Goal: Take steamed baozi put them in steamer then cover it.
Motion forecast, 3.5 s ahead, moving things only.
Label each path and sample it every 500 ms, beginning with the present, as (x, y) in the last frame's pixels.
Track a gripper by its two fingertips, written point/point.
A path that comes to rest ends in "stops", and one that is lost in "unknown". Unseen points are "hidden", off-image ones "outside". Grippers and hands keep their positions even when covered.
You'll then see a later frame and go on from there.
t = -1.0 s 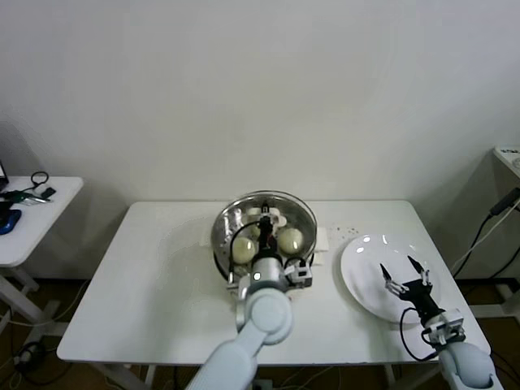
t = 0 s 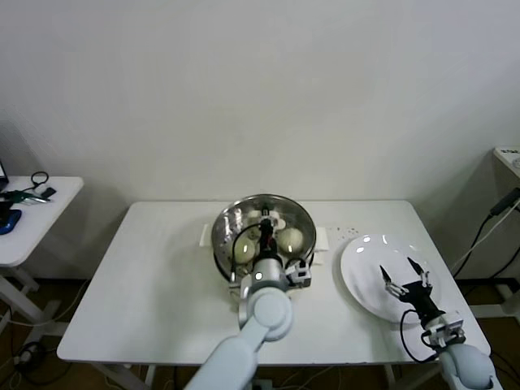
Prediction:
robot's left gripper: (264, 203)/(265, 206) (265, 205)/(265, 208) (261, 203)/(262, 211) (255, 198)/(257, 220) (246, 204)/(252, 228) (200, 205)/(217, 228) (136, 248)/(170, 261) (124, 264)/(161, 266)
robot's right gripper: (409, 259)/(381, 267) (411, 259)/(383, 266) (411, 258)/(383, 265) (413, 258)/(385, 265) (414, 256)/(385, 262) (410, 254)/(381, 261) (402, 254)/(373, 262) (400, 252)/(372, 260)

